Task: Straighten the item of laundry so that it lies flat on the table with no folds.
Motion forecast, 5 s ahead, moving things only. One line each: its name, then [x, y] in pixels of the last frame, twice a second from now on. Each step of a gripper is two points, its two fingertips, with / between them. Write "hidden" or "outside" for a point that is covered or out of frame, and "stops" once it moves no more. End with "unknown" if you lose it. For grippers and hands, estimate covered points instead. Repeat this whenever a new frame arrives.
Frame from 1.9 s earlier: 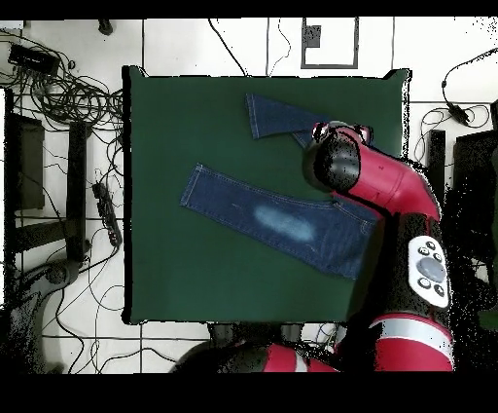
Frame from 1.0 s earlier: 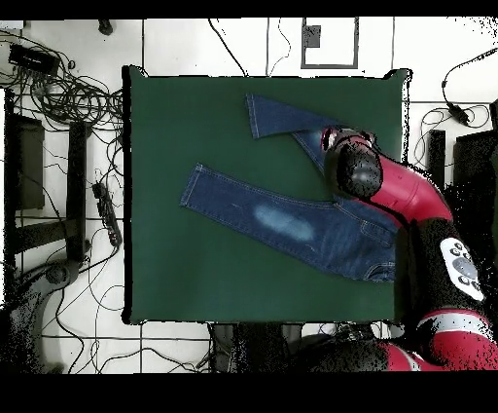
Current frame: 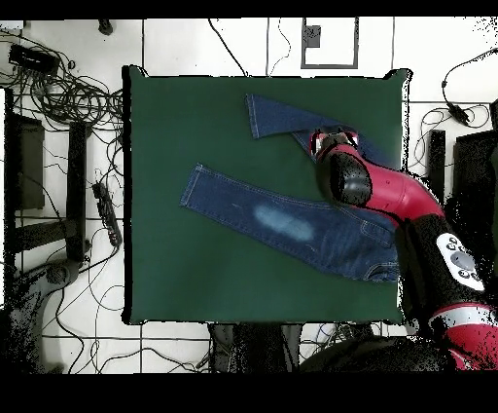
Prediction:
gripper: [323, 128]/[339, 127] [323, 128]/[339, 127] [313, 134]/[329, 133] [300, 143]/[315, 142] [302, 140]/[317, 138] [308, 129]/[323, 127] [306, 126]/[321, 124] [303, 125]/[319, 123] [309, 118]/[325, 116] [300, 130]/[315, 127] [286, 151]/[301, 148]

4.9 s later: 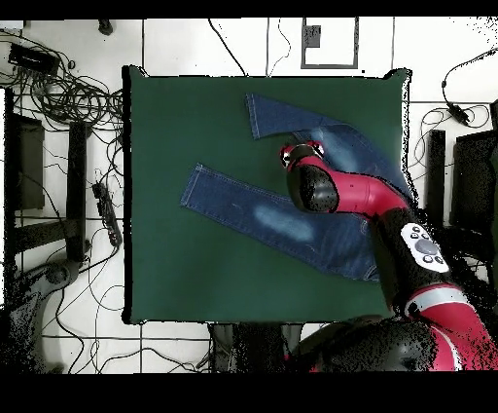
gripper: [290, 144]/[304, 141] [289, 153]/[303, 149] [299, 139]/[314, 136] [299, 115]/[315, 112] [291, 109]/[307, 106] [286, 110]/[302, 107] [264, 116]/[280, 112] [247, 127]/[261, 123] [254, 142]/[269, 138] [275, 148]/[289, 146] [288, 140]/[303, 139]

